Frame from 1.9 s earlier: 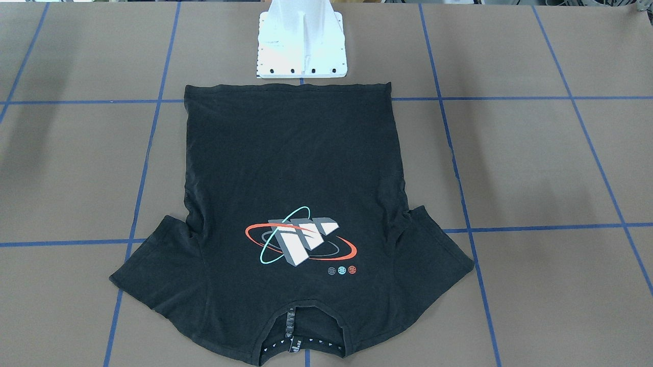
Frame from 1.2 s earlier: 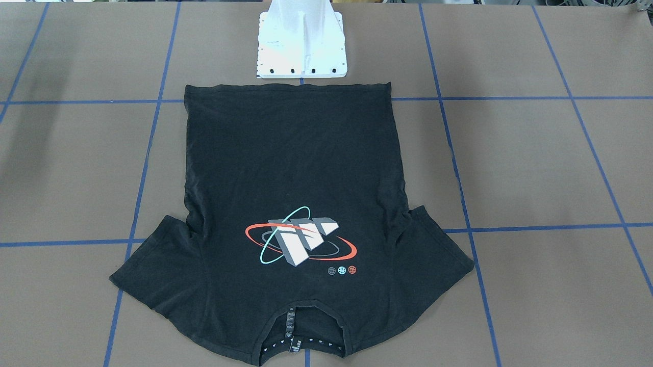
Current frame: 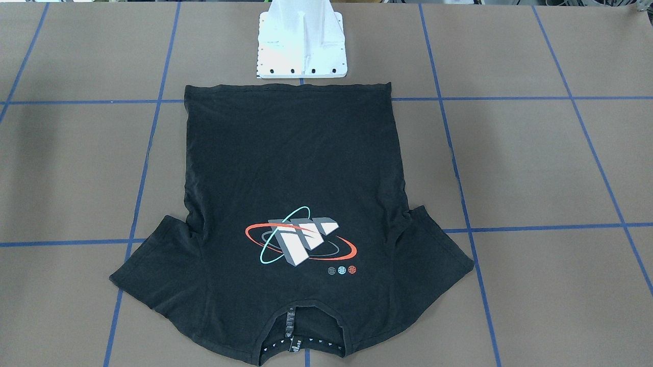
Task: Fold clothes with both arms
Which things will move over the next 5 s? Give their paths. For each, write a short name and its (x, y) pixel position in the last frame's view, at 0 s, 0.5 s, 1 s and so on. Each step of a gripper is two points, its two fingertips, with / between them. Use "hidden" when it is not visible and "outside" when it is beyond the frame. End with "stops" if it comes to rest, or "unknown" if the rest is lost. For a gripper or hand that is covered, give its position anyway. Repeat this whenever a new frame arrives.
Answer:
robot's left gripper: outside outside/(619, 187) (634, 232)/(585, 210) (625, 234)/(577, 212) stops
robot's right gripper: outside outside (81, 254)/(32, 262) (122, 281)/(81, 288) (130, 281)/(99, 287) (134, 277)/(110, 282) (129, 279)/(116, 281) (128, 279)/(127, 279) (150, 278)/(149, 278) (211, 277)/(210, 277) (246, 280)/(246, 280)

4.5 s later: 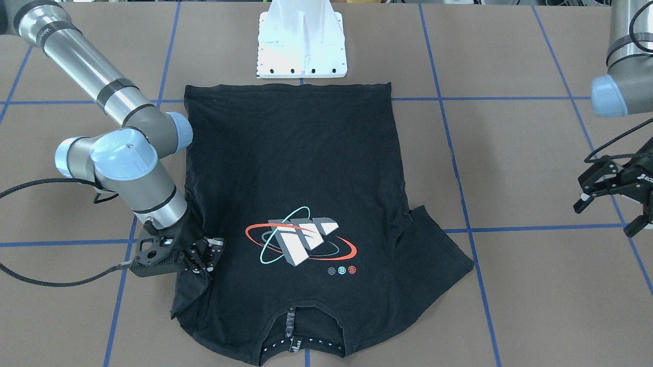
robot's left gripper: (624, 234)/(577, 211) (624, 234)/(576, 211) (623, 234)/(576, 212) (617, 236)/(570, 214) (576, 255)/(531, 241) (538, 275)/(499, 269) (504, 271)/(467, 268) (493, 269)/(461, 268) (482, 268)/(460, 267) (474, 269)/(466, 269) (467, 268)/(466, 268)
robot's right gripper: (211, 277)/(211, 277) (247, 280)/(246, 280) (256, 281)/(255, 281) (257, 284)/(237, 285) (223, 286)/(179, 292) (106, 270)/(58, 279) (22, 238)/outside (14, 231)/outside stops

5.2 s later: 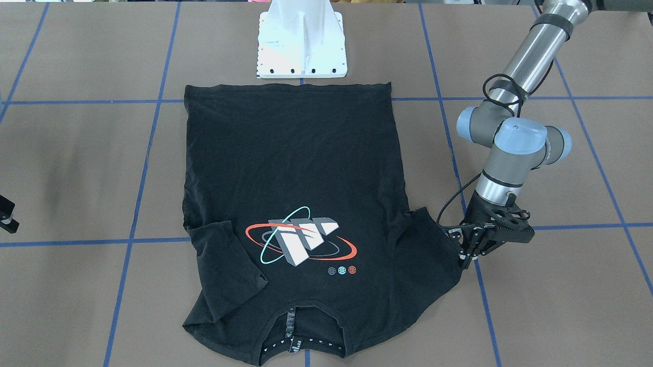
robot's left gripper: (462, 267)/(461, 267) (439, 270)/(438, 270) (400, 268)/(400, 268) (371, 267)/(371, 267) (359, 273)/(359, 273) (352, 278)/(352, 278) (350, 278)/(349, 278) (355, 272)/(332, 275) (382, 235)/(342, 233) (411, 175)/(374, 166) (407, 133)/(374, 125)
robot's right gripper: (15, 230)/outside (15, 230)/outside (15, 230)/outside (15, 230)/outside (15, 230)/outside (15, 230)/outside (15, 230)/outside (19, 230)/outside (70, 217)/(25, 224) (135, 170)/(95, 174) (179, 100)/(145, 104)

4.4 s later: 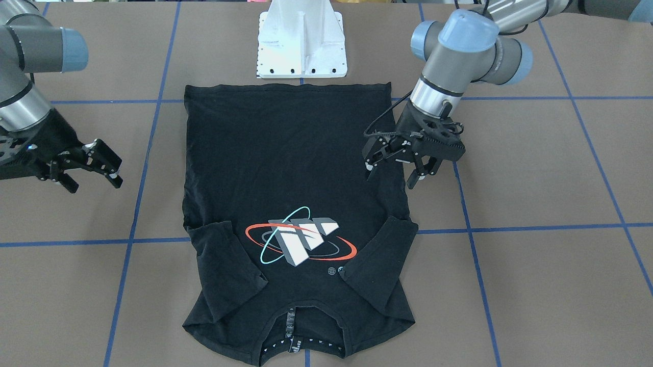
robot's left gripper: (407, 188)/(368, 181) (411, 144)/(378, 136) (398, 99)/(368, 93) (399, 81)/(371, 78) (398, 85)/(372, 84) (389, 88)/(379, 88) (388, 88)/(381, 88) (386, 88)/(385, 88) (386, 88)/(386, 88) (384, 87)/(383, 87) (380, 85)/(379, 85)
robot's right gripper: (119, 186)/(78, 191) (172, 116)/(136, 119) (190, 75)/(157, 77) (193, 70)/(161, 72) (193, 69)/(161, 72) (194, 69)/(161, 72) (193, 69)/(161, 72) (193, 69)/(161, 72) (193, 70)/(161, 72) (193, 75)/(160, 77) (193, 91)/(161, 92)

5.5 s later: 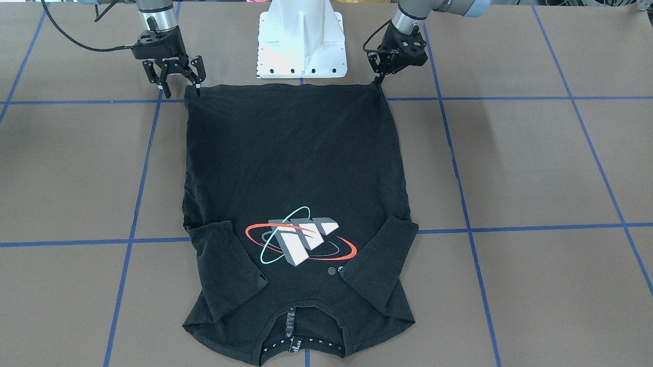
black T-shirt with printed logo: (296, 220) (296, 220) (296, 220) (296, 220) (296, 220) (296, 220) (296, 220) (296, 219) (295, 215) (294, 194) (293, 164)
robot's left gripper: (377, 84)/(377, 84) (375, 83)/(375, 83) (375, 83)/(374, 83) (375, 83)/(374, 83) (375, 83)/(374, 83) (375, 83)/(374, 83) (375, 83)/(374, 83) (373, 80)/(373, 80) (372, 69)/(371, 69) (386, 47)/(386, 47) (392, 10)/(392, 10)
robot's right gripper: (197, 98)/(171, 99) (196, 96)/(177, 97) (199, 92)/(180, 93) (196, 93)/(181, 94) (195, 93)/(182, 93) (194, 92)/(185, 93) (191, 92)/(189, 92) (193, 87)/(192, 87) (188, 66)/(187, 66) (179, 45)/(178, 45) (184, 3)/(183, 4)

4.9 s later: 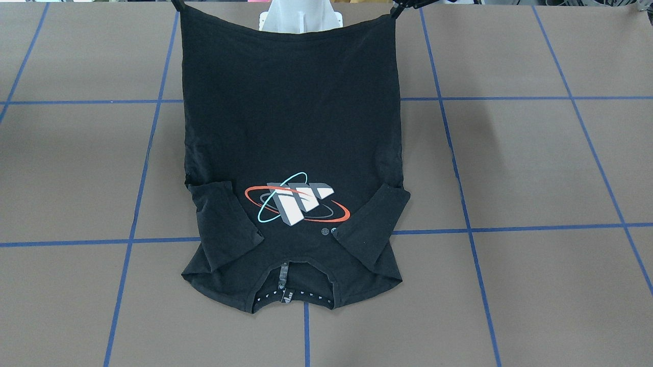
black T-shirt with printed logo: (293, 164) (293, 164) (294, 165) (294, 193) (295, 201) (297, 209) (301, 214) (305, 219) (310, 226) (312, 229) (313, 231)
robot's left gripper: (393, 17)/(392, 17) (390, 17)/(389, 16) (393, 88)/(392, 88) (408, 128)/(407, 127) (412, 180)/(412, 180) (419, 221)/(418, 221) (412, 253)/(412, 253) (423, 271)/(422, 271) (437, 280)/(436, 280) (449, 288)/(448, 288) (455, 288)/(444, 287)
robot's right gripper: (183, 10)/(182, 10) (183, 4)/(182, 4) (185, 43)/(184, 43) (196, 101)/(195, 101) (186, 142)/(185, 142) (187, 197)/(186, 197) (191, 235)/(190, 235) (186, 254)/(185, 254) (176, 253)/(175, 252) (165, 248)/(164, 248) (175, 248)/(165, 246)

